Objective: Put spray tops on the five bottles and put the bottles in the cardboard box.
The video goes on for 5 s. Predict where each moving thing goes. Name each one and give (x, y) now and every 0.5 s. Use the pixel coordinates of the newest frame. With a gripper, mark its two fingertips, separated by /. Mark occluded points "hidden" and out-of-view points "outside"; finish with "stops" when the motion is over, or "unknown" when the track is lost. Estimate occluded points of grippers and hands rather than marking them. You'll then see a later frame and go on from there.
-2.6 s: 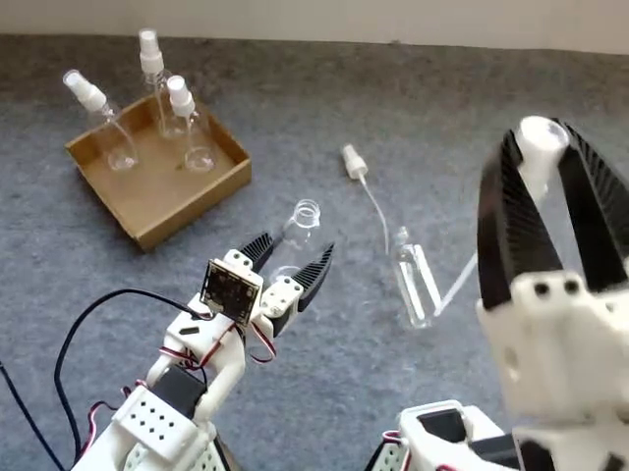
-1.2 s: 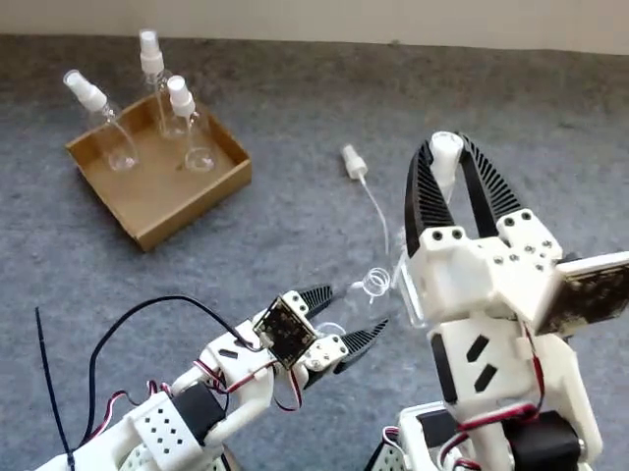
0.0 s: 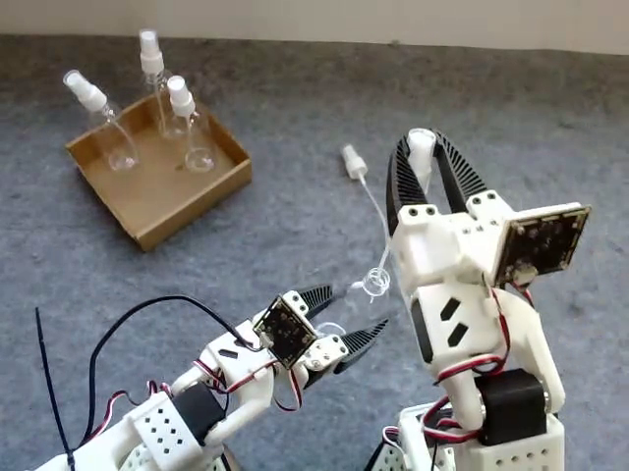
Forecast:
clear plastic bottle: (350, 310) (349, 303) (347, 295) (346, 287) (345, 286) (341, 281) (330, 271) (316, 258) (285, 235) (261, 218) (258, 210)
white spray top with tube: (409, 194) (397, 217) (385, 239) (374, 261) (362, 268) (351, 264) (340, 250) (322, 233) (284, 206) (258, 191) (254, 189)
left gripper: (341, 285)/(388, 319) (339, 276)/(387, 311) (336, 268)/(385, 303) (334, 260)/(383, 295) (332, 259)/(382, 294) (329, 256)/(381, 288) (318, 247)/(372, 274) (300, 235)/(356, 256) (263, 208)/(324, 222) (238, 194)/(303, 202) (234, 189)/(302, 195)
right gripper: (405, 135)/(434, 130) (394, 165)/(424, 159) (384, 194)/(414, 189) (374, 224)/(404, 219) (358, 237)/(385, 227) (343, 251)/(378, 237) (342, 265)/(383, 245) (345, 279)/(385, 252) (339, 280)/(367, 261) (338, 257)/(345, 254) (322, 248)/(329, 246)

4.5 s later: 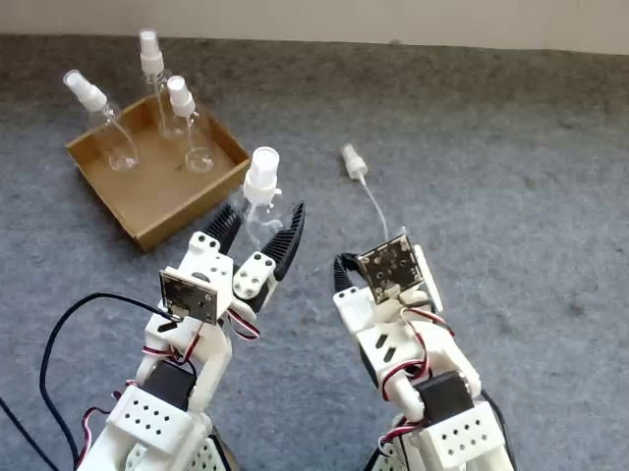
clear plastic bottle: (261, 218) (258, 210) (255, 202) (297, 226) (299, 229) (308, 232) (312, 233) (289, 227) (208, 199) (131, 161) (124, 151)
white spray top with tube: (258, 191) (254, 189) (249, 187) (291, 213) (293, 215) (294, 232) (294, 237) (277, 225) (196, 192) (118, 143) (114, 125)
left gripper: (238, 194)/(303, 202) (234, 189)/(302, 195) (231, 184)/(302, 188) (275, 202)/(345, 217) (277, 206)/(346, 222) (283, 210)/(352, 228) (286, 212)/(355, 230) (264, 207)/(331, 221) (179, 185)/(245, 186) (103, 149)/(167, 139) (101, 137)/(159, 129)
right gripper: (338, 257)/(345, 254) (322, 248)/(329, 246) (307, 239)/(313, 237) (286, 250)/(295, 246) (297, 247)/(305, 243) (320, 235)/(328, 232) (340, 235)/(349, 232) (340, 227)/(348, 224) stops

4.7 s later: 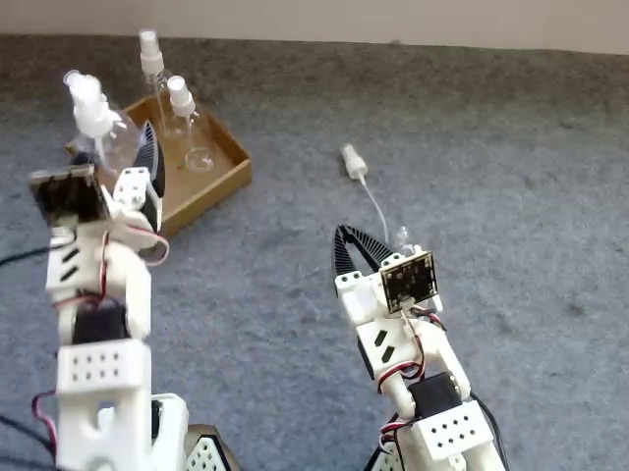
clear plastic bottle: (110, 147) (133, 154) (143, 147) (148, 143) (146, 144) (144, 146) (145, 149) (143, 150) (142, 153) (140, 155) (140, 157)
white spray top with tube: (97, 122) (125, 127) (137, 119) (146, 115) (146, 118) (143, 120) (144, 123) (142, 124) (142, 126) stops
left gripper: (86, 132)/(148, 121) (110, 140)/(166, 134) (123, 133)/(174, 129) (129, 130)/(177, 129) (126, 134)/(175, 133) (123, 136)/(171, 136) (123, 140)/(172, 140) (121, 143)/(172, 143) (117, 149)/(174, 149) (114, 154)/(177, 154) (111, 159)/(178, 159)

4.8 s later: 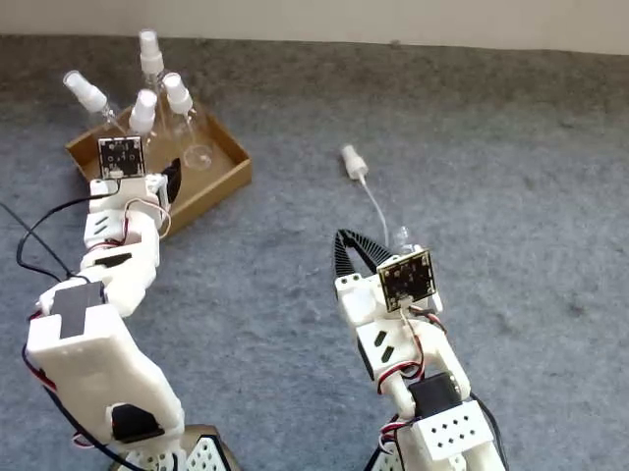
left gripper: (112, 158)/(178, 158) (109, 162)/(177, 162) (105, 165)/(176, 165) (102, 176)/(176, 176) (99, 199)/(179, 200) (153, 230)/(238, 241) (246, 247)/(328, 265) (323, 234)/(398, 249) (351, 237)/(416, 232) (375, 256)/(434, 244) (385, 269)/(442, 256)
right gripper: (338, 232)/(345, 230) (338, 232)/(345, 230) (338, 232)/(345, 230) (346, 230)/(353, 228) (375, 225)/(382, 224) (454, 227)/(461, 227) (555, 265)/(562, 268) (609, 312)/(615, 317) (611, 331)/(617, 337) stops

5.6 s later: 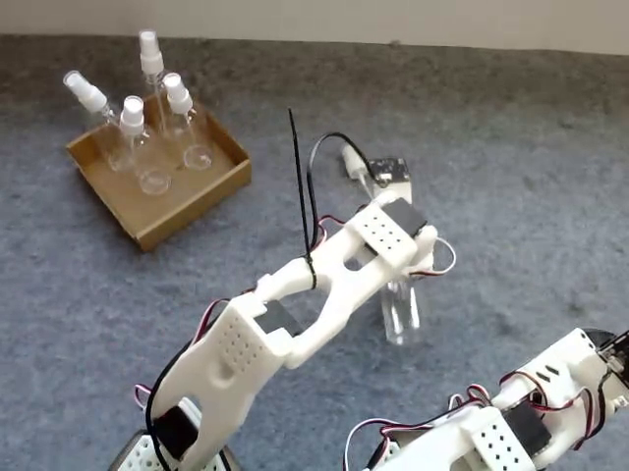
clear plastic bottle: (398, 295) (380, 272) (319, 266) (301, 268) (274, 262) (262, 256) (256, 251) (250, 245) (250, 246) (250, 246) (273, 264)
white spray top with tube: (367, 188) hidden (367, 188) (367, 188) (367, 188) hidden hidden hidden hidden (374, 188) (388, 177)
left gripper: (379, 276)/(420, 272) (374, 243)/(420, 257) (321, 225)/(375, 249) (295, 244)/(348, 272) (267, 240)/(320, 263) (253, 232)/(308, 252) (244, 226)/(300, 243) (235, 220)/(292, 234) (235, 221)/(292, 235) (235, 222)/(292, 235) (262, 235)/(318, 254)
right gripper: (609, 332)/(615, 338) (609, 332)/(615, 338) (586, 311)/(594, 316) (527, 295)/(539, 299) (477, 271)/(500, 273) (432, 236)/(460, 235) (387, 199)/(419, 193) (342, 162)/(377, 152) (344, 169)/(374, 159) (350, 171)/(371, 164) (365, 142)/(387, 136)

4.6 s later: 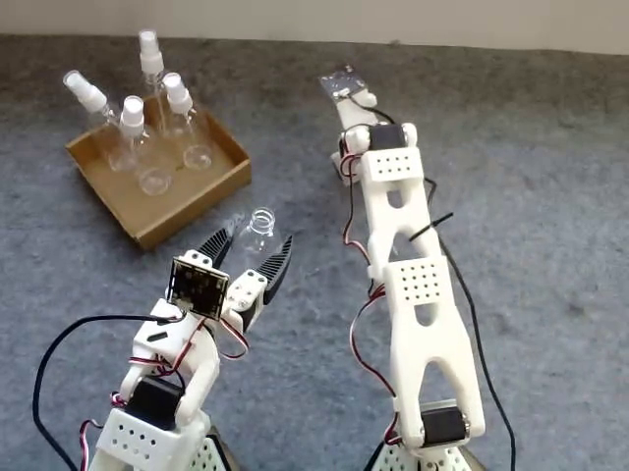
clear plastic bottle: (250, 246) (279, 269) (297, 288) (304, 294) (337, 333) (337, 333) (337, 333) (337, 333) (337, 333) (330, 317) (322, 308)
white spray top with tube: (374, 188) (392, 175) (408, 93) (464, 137) (477, 162) (462, 204) (452, 232) (430, 218) (427, 208) (395, 218) (359, 242)
left gripper: (235, 222)/(292, 235) (269, 238)/(324, 259) (290, 253)/(342, 280) (296, 259)/(348, 288) (339, 296)/(386, 338) (339, 296)/(386, 338) (339, 296)/(386, 338) (339, 296)/(386, 338) (339, 296)/(386, 338) (330, 278)/(378, 317) (323, 268)/(372, 307)
right gripper: (352, 171)/(371, 164) (369, 135)/(391, 129) (390, 47)/(421, 43) (442, 77)/(493, 70) (467, 97)/(518, 101) (450, 144)/(499, 150) (442, 184)/(487, 186) (424, 174)/(462, 177) (422, 165)/(461, 169) (387, 180)/(423, 182) (350, 209)/(383, 205)

